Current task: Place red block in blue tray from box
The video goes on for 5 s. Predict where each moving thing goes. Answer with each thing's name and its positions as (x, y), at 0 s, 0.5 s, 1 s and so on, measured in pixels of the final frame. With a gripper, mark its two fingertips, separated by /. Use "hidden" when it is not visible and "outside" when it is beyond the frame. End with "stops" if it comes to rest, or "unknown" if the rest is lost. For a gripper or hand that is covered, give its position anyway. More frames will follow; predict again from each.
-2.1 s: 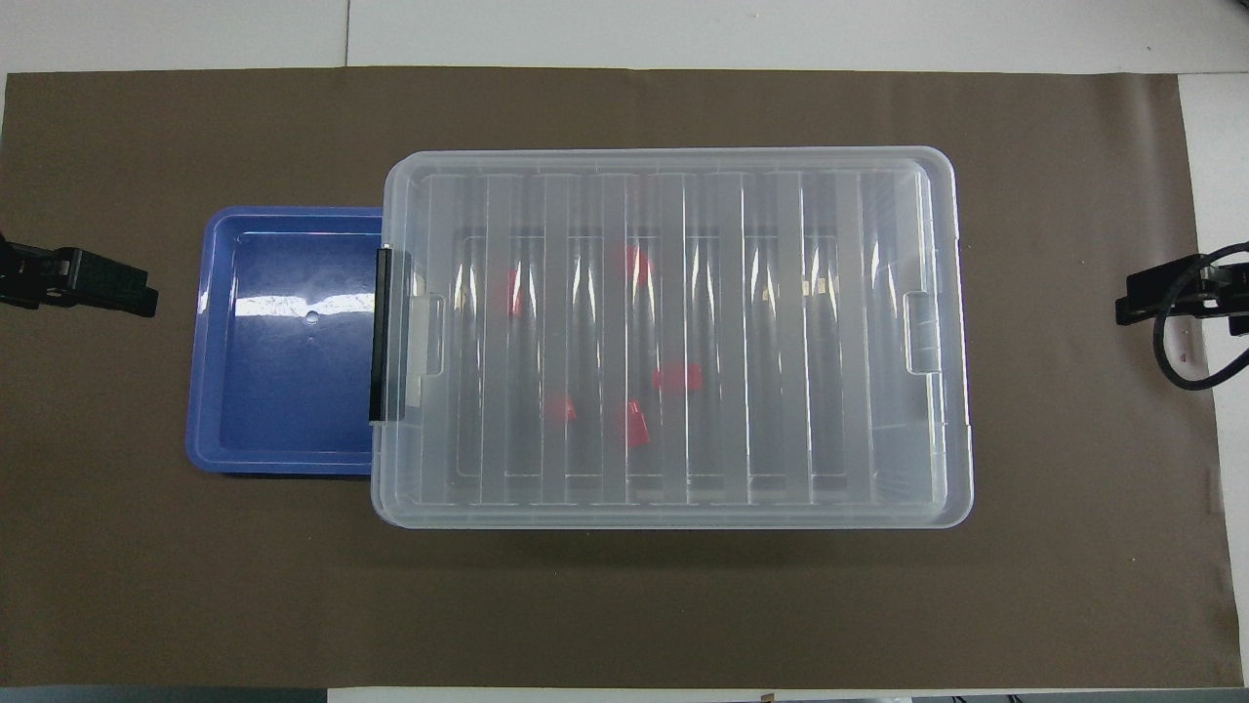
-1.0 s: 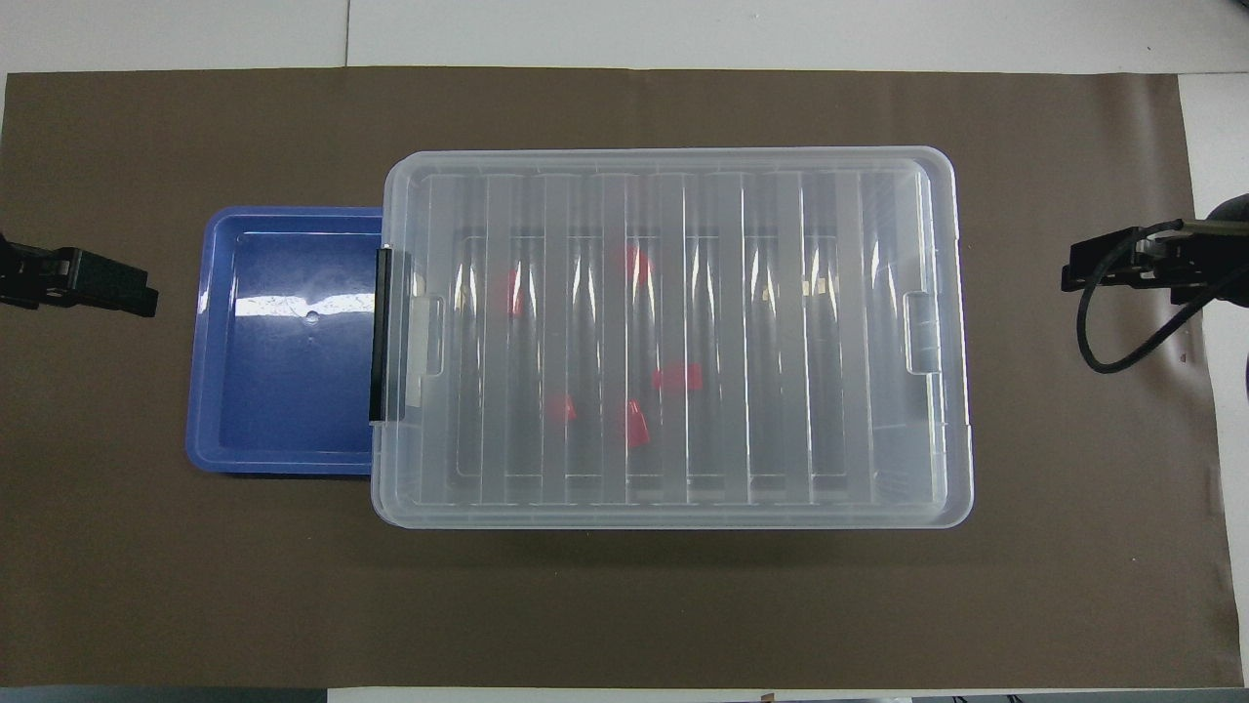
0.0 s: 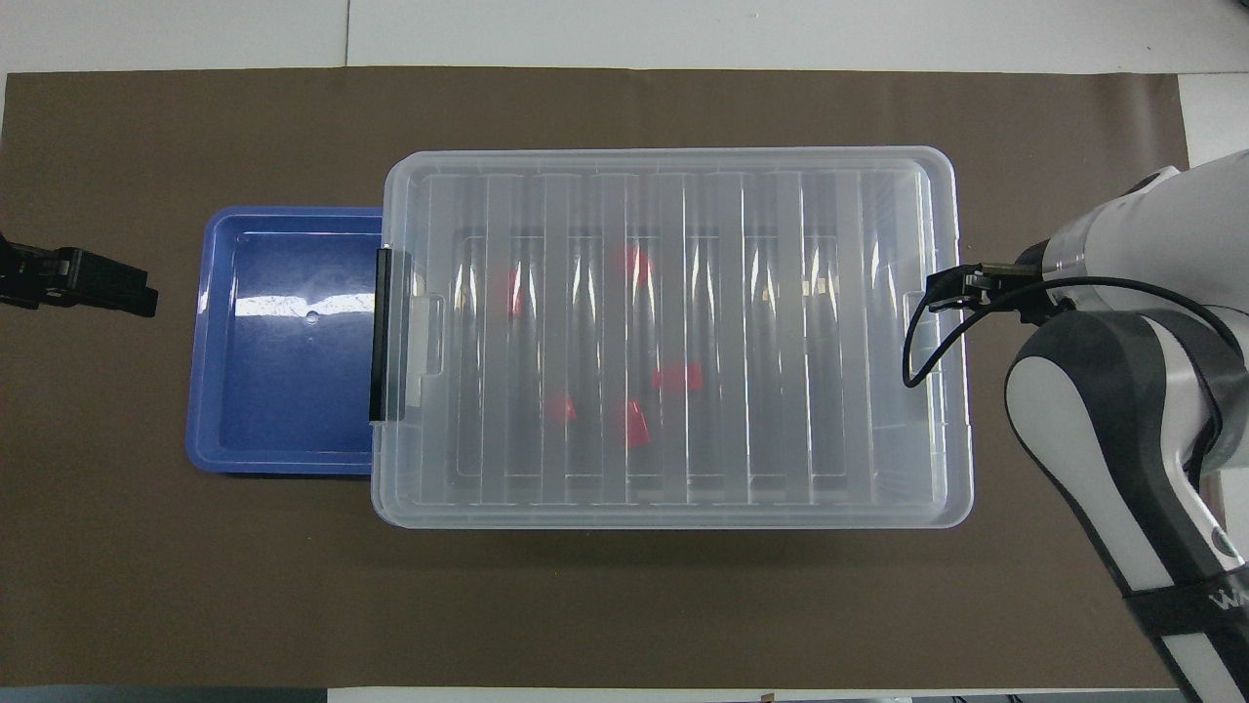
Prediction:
clear plastic box lid: (671, 336) (672, 336) (705, 336) (754, 339) (796, 341) (835, 341) (862, 340) (880, 342) stops
robot's left gripper: (137, 299)/(27, 293) (137, 299)/(27, 294) (138, 300)/(27, 294) (138, 299)/(27, 294) (166, 284)/(57, 276) (326, 287)/(225, 281) (459, 292)/(369, 290) (524, 285)/(448, 287) (536, 302)/(466, 302) (542, 305)/(475, 302) (539, 298)/(478, 297)
robot's right gripper: (1021, 310)/(937, 300) (1015, 322)/(934, 314) (1052, 320)/(971, 315) (1094, 318)/(1013, 319) (1148, 315)/(1067, 322) (1180, 319)/(1099, 329) (1208, 317)/(1127, 330) (1223, 319)/(1141, 334) (1215, 295)/(1130, 311) (1244, 290)/(1142, 296) outside/(1147, 327)

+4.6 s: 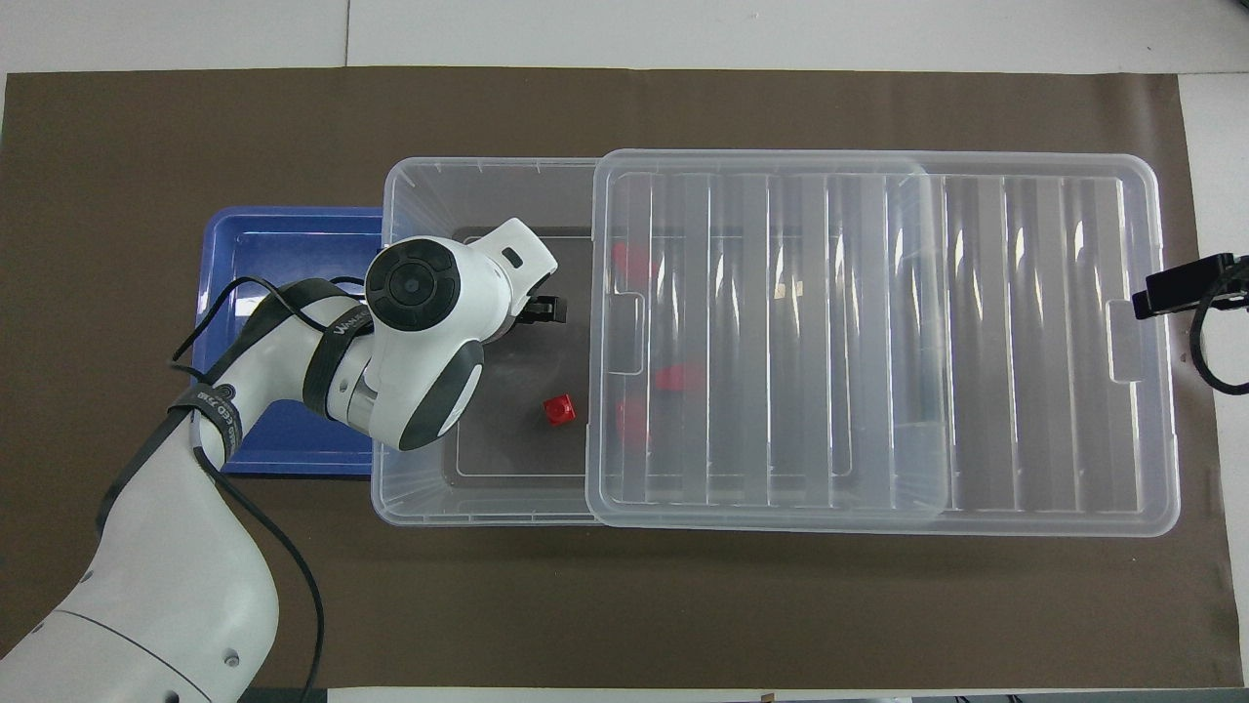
clear plastic box lid: (880, 342) (880, 342) (880, 342) (880, 342) (880, 342) (880, 342) (880, 342) (880, 342) (880, 342) (845, 341) (809, 339)
red block: hidden hidden hidden (464, 290) (341, 281) (298, 298) (295, 317) (298, 327) stops
robot's left gripper: (543, 303)/(476, 300) (531, 297)/(483, 295) (518, 286)/(493, 285) (475, 286)/(444, 286) (355, 284)/(323, 286) (303, 300)/(274, 301) (302, 320)/(276, 319) (314, 327)/(271, 324) (307, 319)/(233, 314) (236, 284)/(144, 278) (171, 287)/(66, 284)
robot's right gripper: outside/(1146, 307) outside/(1146, 330) (1246, 322)/(1141, 324) (1231, 323)/(1126, 321) (1231, 323)/(1126, 321) (1232, 323)/(1126, 320) (1216, 307)/(1149, 308) (1218, 322)/(1217, 322) (1182, 322)/(1182, 322) (1150, 318)/(1149, 318) (1088, 315)/(1087, 315)

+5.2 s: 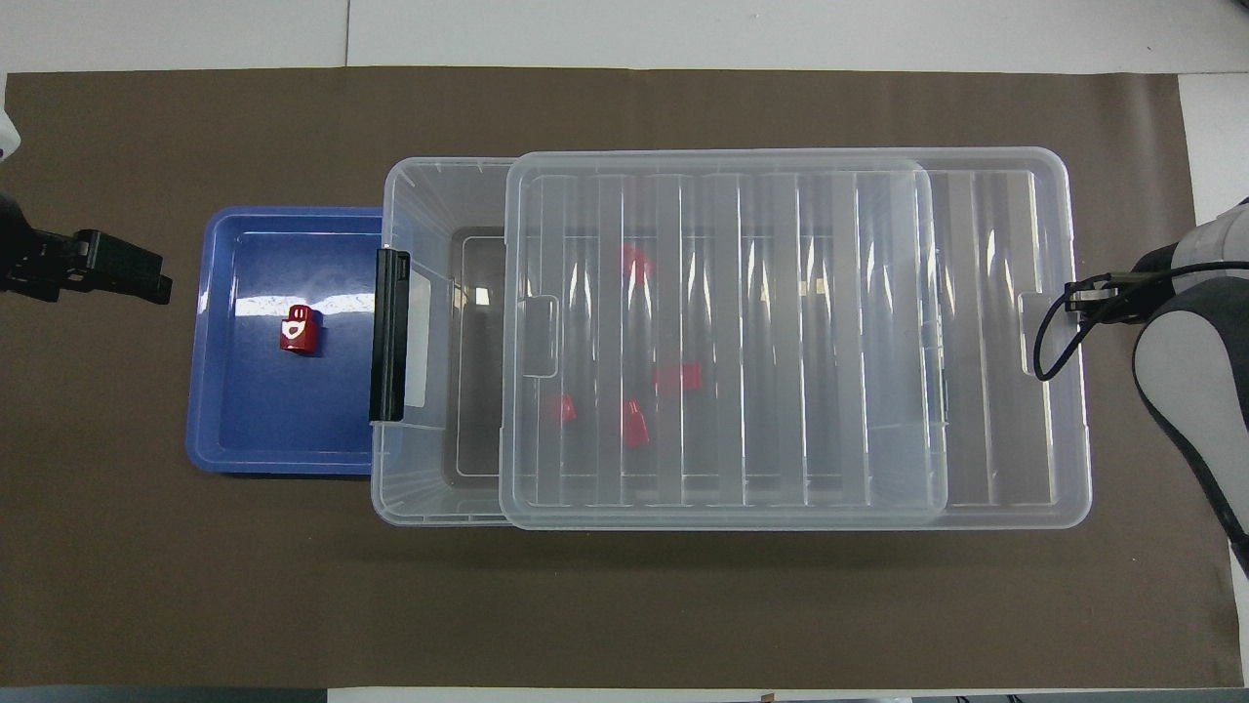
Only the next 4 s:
clear plastic box lid: (792, 338) (738, 340) (688, 340) (673, 340) stops
robot's left gripper: (151, 287)/(45, 286) (123, 338)/(8, 335) (130, 315)/(17, 312) (131, 319)/(18, 316) (136, 324)/(24, 320) (161, 325)/(55, 322) (158, 326)/(51, 323) (156, 297)/(49, 293) (159, 298)/(51, 294)
robot's right gripper: (1072, 314)/(1071, 314) (1021, 316)/(1020, 316) (970, 319)/(969, 319) (961, 321)/(961, 321) (964, 324)/(963, 324) (1092, 319)/(1075, 316) (1216, 331)/(1115, 319) (1219, 327)/(1112, 313) (1229, 327)/(1122, 312)

